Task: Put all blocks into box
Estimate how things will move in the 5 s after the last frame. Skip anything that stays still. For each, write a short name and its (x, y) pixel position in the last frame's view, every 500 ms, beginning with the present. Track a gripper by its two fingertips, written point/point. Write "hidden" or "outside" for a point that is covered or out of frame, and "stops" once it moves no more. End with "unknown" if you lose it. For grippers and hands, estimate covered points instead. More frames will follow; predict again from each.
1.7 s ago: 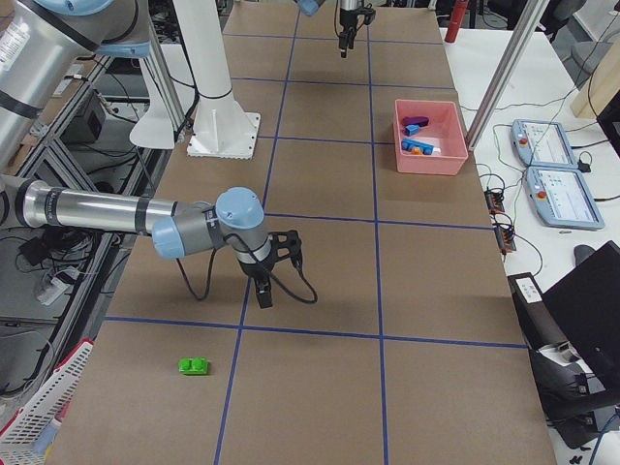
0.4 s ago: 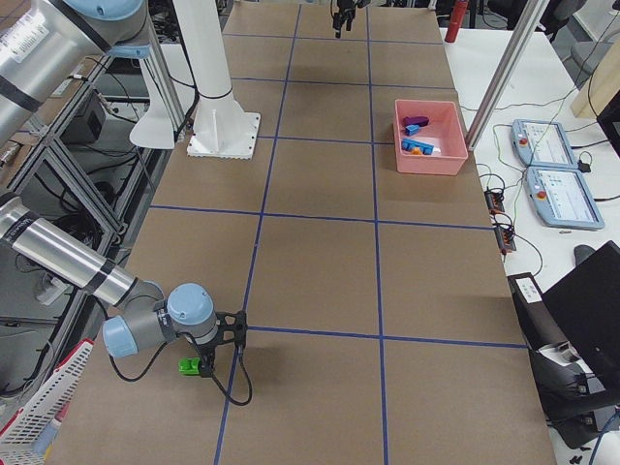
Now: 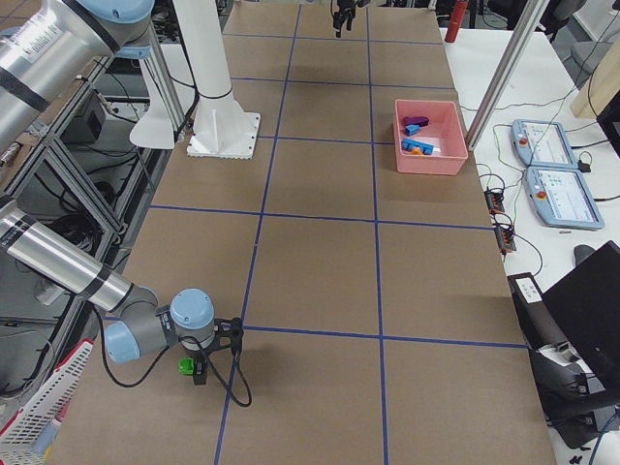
green block: (194, 366) (194, 366) (194, 366) (208, 354) (229, 337) (250, 319) (306, 274) (368, 221) (403, 145) (410, 130) (416, 121)
robot's right gripper: (204, 344)/(203, 377) (200, 354)/(199, 383) (200, 356)/(199, 379) (199, 360)/(199, 374) (208, 354)/(208, 365) (246, 318)/(248, 329) (315, 273)/(317, 284) (377, 210)/(379, 221) (405, 143)/(407, 152) (424, 101)/(423, 108) (426, 93)/(424, 99)

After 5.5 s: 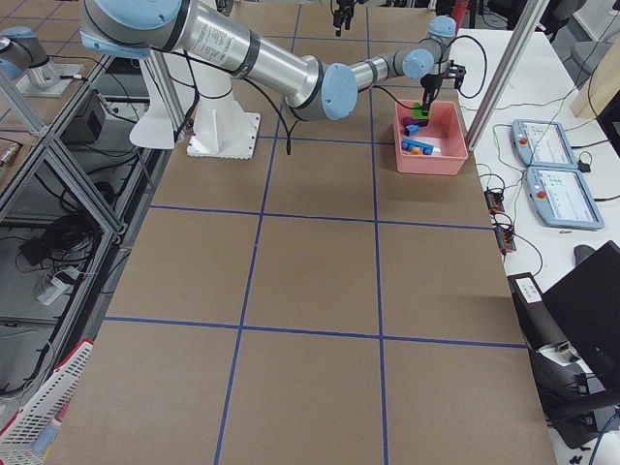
green block: (421, 111) (421, 121) (421, 131) (420, 139) stops
robot's left gripper: (346, 30)/(338, 36) (346, 30)/(338, 36) (346, 30)/(338, 36) (346, 29)/(337, 36) (347, 21)/(339, 27) outside/(343, 5) outside outside stops
robot's right gripper: (426, 108)/(424, 114) (426, 120)/(424, 126) (425, 115)/(422, 125) (426, 102)/(421, 119) (417, 95)/(414, 110) (406, 127)/(405, 145) (395, 167)/(399, 189) (382, 211)/(389, 237) (348, 264)/(356, 294) (306, 289)/(308, 322) (302, 293)/(303, 327)

